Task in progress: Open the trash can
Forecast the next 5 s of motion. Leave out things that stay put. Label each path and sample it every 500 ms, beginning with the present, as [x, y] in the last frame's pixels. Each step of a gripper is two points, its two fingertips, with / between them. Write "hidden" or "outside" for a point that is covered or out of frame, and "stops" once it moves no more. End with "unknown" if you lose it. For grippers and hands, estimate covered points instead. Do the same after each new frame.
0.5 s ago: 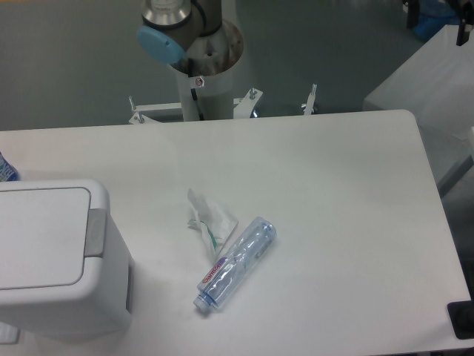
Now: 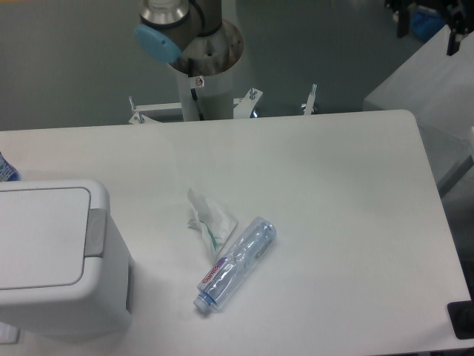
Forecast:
gripper: [458, 48]/[409, 33] [386, 116]/[331, 102] [321, 171]/[260, 167] [262, 189]/[202, 186] [199, 223]/[140, 218] [172, 242]/[112, 237] [166, 245]/[107, 241] [163, 247]/[105, 244] [161, 248]/[103, 245] [162, 250]/[105, 247] [197, 242]/[131, 237]

